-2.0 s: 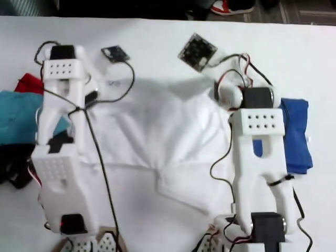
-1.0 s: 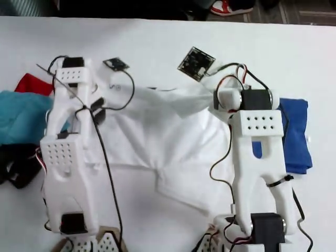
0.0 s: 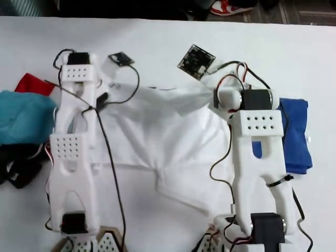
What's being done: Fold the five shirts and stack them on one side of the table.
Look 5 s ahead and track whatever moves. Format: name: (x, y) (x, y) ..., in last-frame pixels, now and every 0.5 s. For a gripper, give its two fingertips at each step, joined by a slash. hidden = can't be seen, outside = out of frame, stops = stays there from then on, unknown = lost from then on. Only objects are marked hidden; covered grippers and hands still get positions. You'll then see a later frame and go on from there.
white printed T-shirt: (156, 137) (156, 140) (157, 142) (157, 143) stops
left gripper: (94, 109)/(96, 111) (74, 122)/(75, 124) (72, 134)/(74, 137) (68, 134)/(72, 141) (65, 134)/(70, 145) (65, 120)/(70, 127) (72, 128)/(76, 133) (77, 125)/(82, 130) (127, 142)/(134, 152) (168, 169)/(176, 183) (183, 191)/(189, 206)
right gripper: (216, 108)/(219, 106) (215, 129)/(218, 127) (216, 156)/(219, 155) (215, 167)/(221, 166) (215, 177)/(224, 177) (202, 134)/(219, 126) (206, 127)/(222, 119) (217, 122)/(234, 113) (259, 136)/(275, 128) (287, 150)/(300, 143) (292, 155)/(305, 150)

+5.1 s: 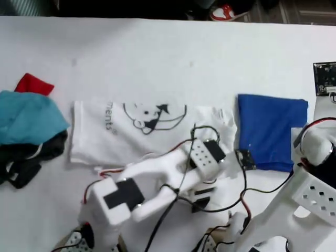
white printed T-shirt: (159, 144) (158, 143) (155, 137) (154, 135) stops
teal shirt: (29, 118) (29, 118) (29, 118) (29, 118) (29, 118) (29, 118) (29, 118) (29, 118) (29, 118) (18, 120) (16, 122)
left gripper: (187, 197)/(193, 212) (189, 189)/(190, 191) (183, 159)/(185, 162) (177, 140)/(184, 150) (167, 122)/(174, 133) (169, 146)/(176, 160) (159, 133)/(166, 144) (146, 115)/(155, 123) (97, 118)/(110, 126) (36, 135)/(52, 144) (19, 128)/(36, 137)

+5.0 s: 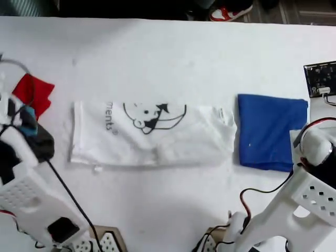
white printed T-shirt: (153, 134) (153, 134) (153, 134) (152, 134) (150, 133) (156, 133) (163, 133) (168, 134) (172, 134) (172, 133) (179, 134)
teal shirt: (16, 122) (21, 124) (24, 124) stops
left gripper: (17, 128)/(34, 137) (52, 128)/(67, 137) (74, 131)/(90, 139) (80, 135)/(89, 140) (82, 130)/(86, 132) (120, 125)/(123, 128) (162, 130)/(164, 132) (182, 132)/(185, 134) (198, 129)/(204, 132) (182, 120)/(190, 123) (191, 143)/(194, 146)

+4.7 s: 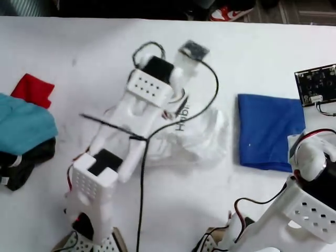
white printed T-shirt: (171, 132) (184, 135) (184, 136) stops
left gripper: (169, 116)/(173, 119) (205, 161)/(208, 164) (193, 160)/(196, 163) (183, 156)/(186, 159) (145, 128)/(148, 130) (89, 98)/(94, 100) outside outside outside outside outside
right gripper: (291, 162)/(303, 157) (291, 162)/(303, 157) (291, 162)/(303, 157) (292, 162)/(304, 157) (276, 162)/(289, 157) (233, 159)/(248, 153) (205, 147)/(221, 142) (207, 134)/(223, 129) (208, 122)/(225, 116) (207, 119)/(224, 113) (204, 124)/(221, 116)

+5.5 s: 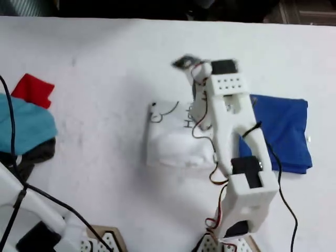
white printed T-shirt: (188, 135) (189, 135) (190, 135) (190, 135) (190, 135) (185, 133) (178, 130) (175, 127) stops
right gripper: (202, 129)/(218, 118) (213, 140)/(229, 130) (205, 138)/(225, 131) (199, 142)/(221, 138) (198, 144)/(217, 139) (197, 136)/(209, 130) (194, 123)/(199, 114) (181, 117)/(194, 109) (168, 126)/(190, 119) (170, 133)/(195, 132) (177, 129)/(198, 130)

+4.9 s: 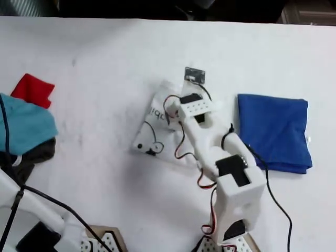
white printed T-shirt: (175, 127) (178, 126) (211, 122) (254, 118) (275, 117) (284, 122) stops
right gripper: (176, 130)/(200, 131) (181, 127)/(192, 127) (211, 121)/(218, 120) (253, 116)/(260, 114) (276, 112)/(282, 110) (279, 110)/(296, 106) (273, 119)/(292, 109) (260, 148)/(280, 140) (250, 145)/(268, 136) (246, 153)/(265, 146) (243, 162)/(261, 155)

